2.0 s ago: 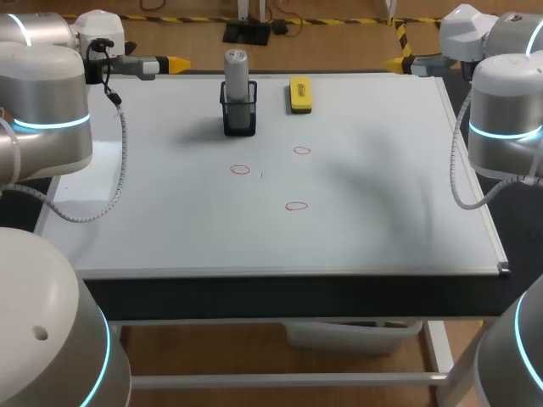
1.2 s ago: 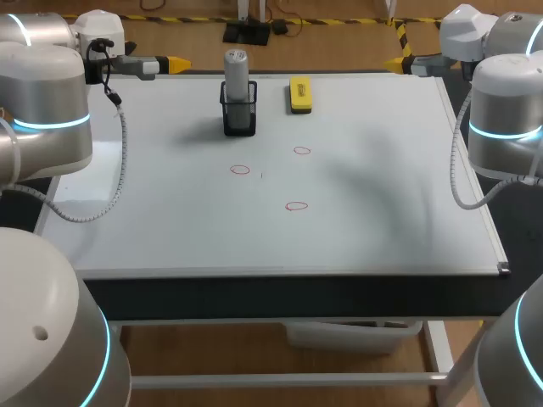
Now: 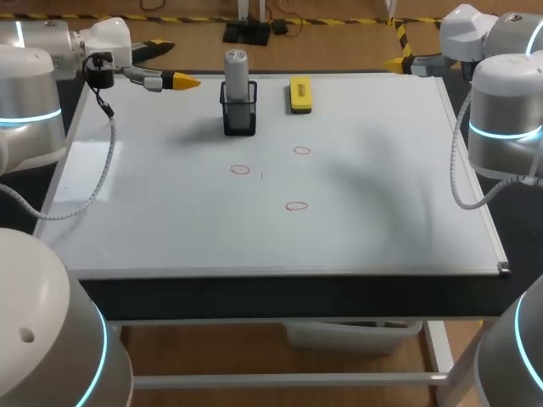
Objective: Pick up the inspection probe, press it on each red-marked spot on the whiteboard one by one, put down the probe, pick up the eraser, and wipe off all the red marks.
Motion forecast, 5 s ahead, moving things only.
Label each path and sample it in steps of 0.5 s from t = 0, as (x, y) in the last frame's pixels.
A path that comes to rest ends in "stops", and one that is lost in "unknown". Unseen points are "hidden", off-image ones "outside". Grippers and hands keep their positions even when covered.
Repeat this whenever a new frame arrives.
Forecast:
gray inspection probe: (238, 89) (238, 89) (238, 89) (238, 89) (238, 89) (238, 89) (238, 89) (238, 89) (236, 88) (237, 81) (233, 64)
robot's left gripper: (184, 61) (194, 66) (208, 68) (225, 71) (238, 69) (248, 66) (250, 67) (247, 68) (244, 69) (246, 60) (242, 42)

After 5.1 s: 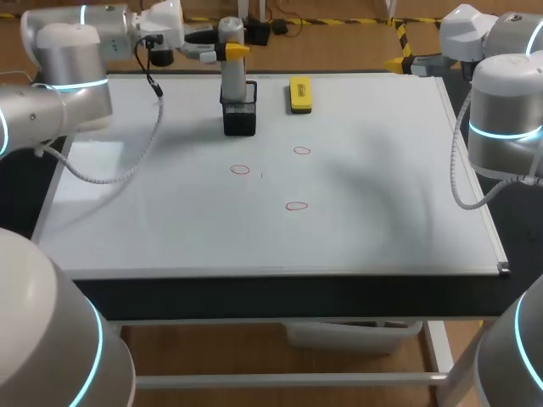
gray inspection probe: (232, 60) (231, 48) (206, 56) (182, 64) (158, 72) (148, 76) (143, 77) stops
robot's left gripper: (241, 38) (238, 23) (214, 19) (183, 34) (161, 46) (147, 51) stops
robot's right gripper: (411, 46) (411, 46) (411, 46) (411, 46) (411, 46) (411, 46) (411, 48) (402, 45) (387, 35) (367, 38) (348, 41)

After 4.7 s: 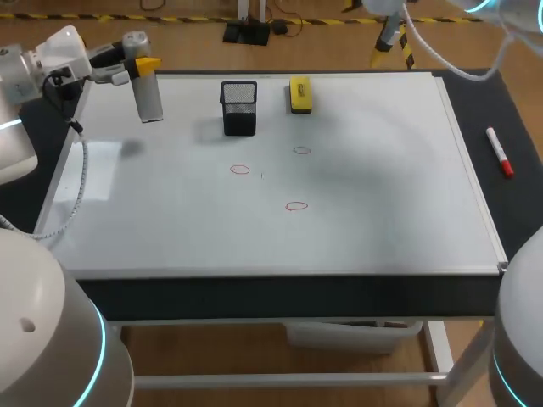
robot's right gripper: (359, 39) (342, 44) (341, 44) (338, 44) (316, 58) (307, 71) (305, 84) (304, 90) (303, 91) stops

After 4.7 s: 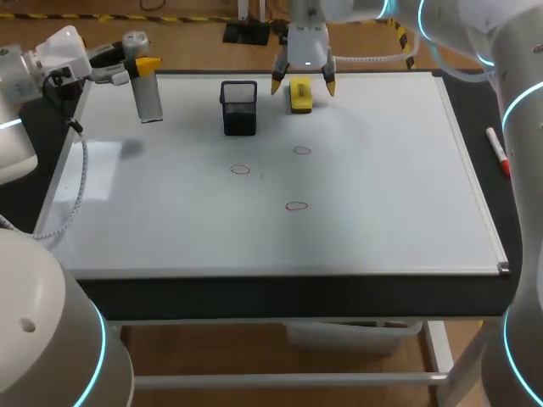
gray inspection probe: (143, 77) (143, 77) (143, 77) (143, 77) (143, 77) (143, 77) (143, 77) (143, 77) (143, 77) (148, 80) (174, 92)
yellow whiteboard eraser: (300, 94) (312, 92) (324, 91) (336, 89) (361, 98) (385, 112) (406, 120) (407, 123) (408, 126) stops
robot's left gripper: (147, 51) (147, 51) (147, 51) (147, 51) (147, 51) (147, 51) (147, 51) (147, 51) (147, 51) (147, 51) (170, 61)
robot's right gripper: (304, 93) (304, 95) (312, 88) (338, 89) (364, 96) (388, 110) (407, 119) (412, 123) stops

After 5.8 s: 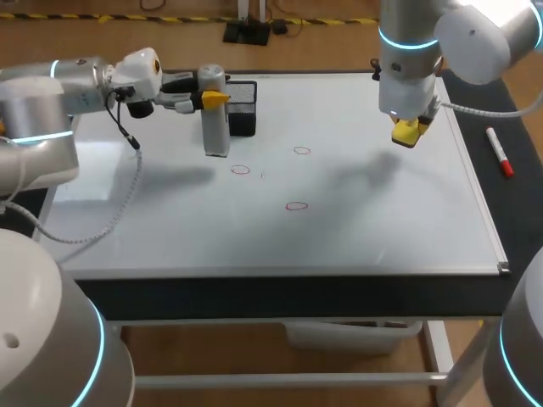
gray inspection probe: (214, 111) (221, 114) (222, 115) (228, 120) (233, 125) (233, 128) (234, 132) (234, 133) (230, 126) (222, 114) (199, 94)
yellow whiteboard eraser: (409, 128) (409, 123) (407, 114) stops
robot's left gripper: (222, 85) (228, 89) (230, 90) (235, 94) (241, 100) (243, 105) (242, 107) (242, 110) (242, 108) (228, 88) (202, 68)
robot's right gripper: (411, 125) (411, 122) (409, 115) stops

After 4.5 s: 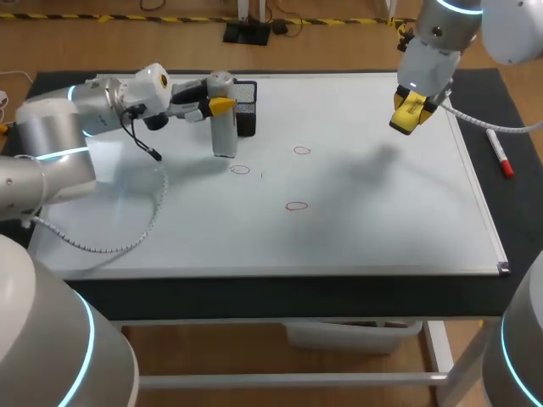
gray inspection probe: (222, 114) (199, 94) (165, 74) (149, 70) (144, 69) stops
yellow whiteboard eraser: (410, 111) (410, 111) (410, 111) (410, 111) (405, 114) (383, 121) (331, 135) (281, 142) (242, 152) (232, 158) (228, 163)
robot's left gripper: (228, 88) (202, 68) (169, 48) (151, 43) (145, 43) stops
robot's right gripper: (412, 113) (412, 113) (412, 113) (412, 113) (412, 113) (388, 119) (334, 138) (282, 141) (242, 152) (229, 159) (230, 162)

